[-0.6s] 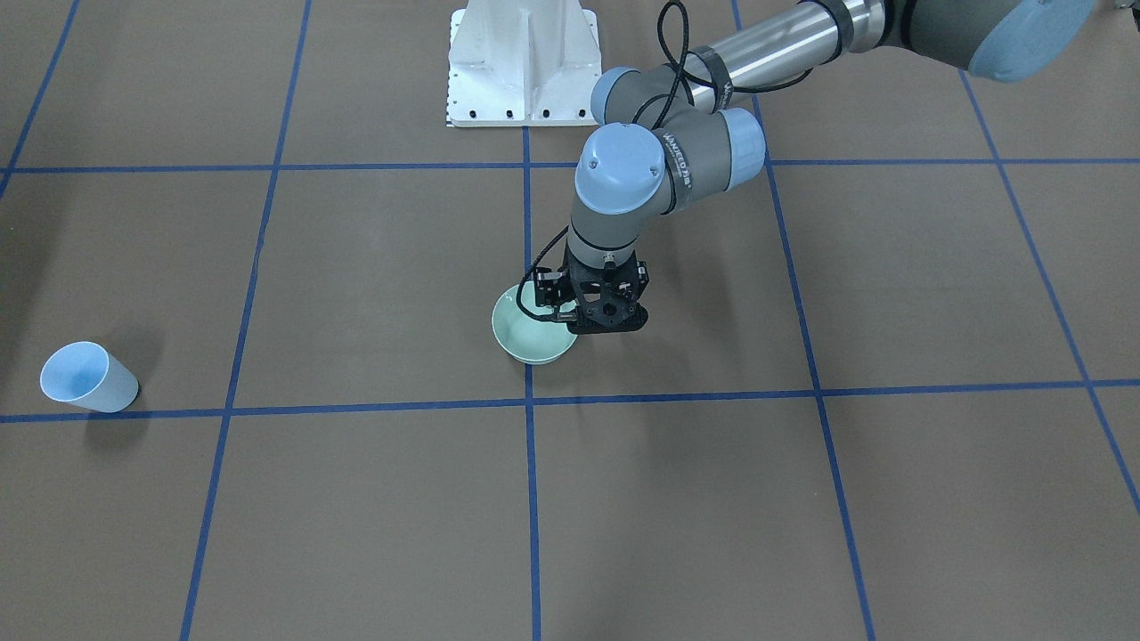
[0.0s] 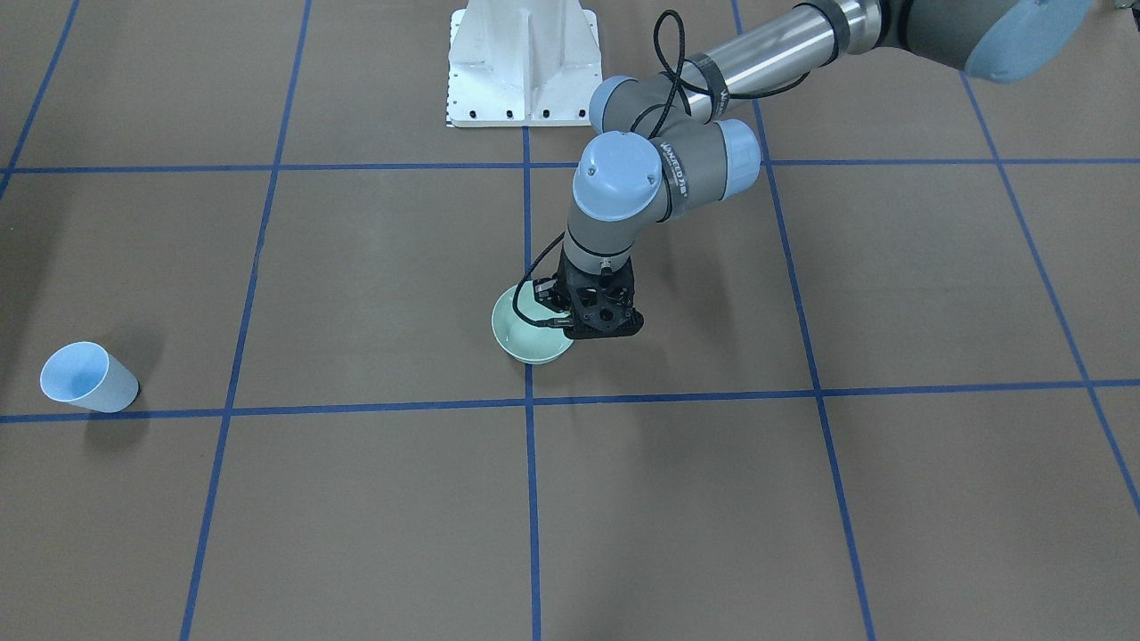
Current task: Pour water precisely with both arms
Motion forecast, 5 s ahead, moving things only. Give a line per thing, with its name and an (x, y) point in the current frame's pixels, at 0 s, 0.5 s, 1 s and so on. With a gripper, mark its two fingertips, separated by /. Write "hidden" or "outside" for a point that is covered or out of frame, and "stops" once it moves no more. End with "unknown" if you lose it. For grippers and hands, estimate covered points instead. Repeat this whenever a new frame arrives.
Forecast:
pale green bowl: (534, 324) (586, 331) (638, 337) (725, 329) (845, 308) (905, 293) (921, 283) stops
robot's left gripper: (579, 316)/(567, 317) (575, 324)/(574, 324) (631, 337)/(630, 337) (789, 337)/(787, 337) (910, 317)/(909, 316) (950, 285)/(949, 285) (962, 275)/(960, 275) (982, 280)/(958, 276) (1062, 285)/(1006, 276) outside/(1113, 264) outside

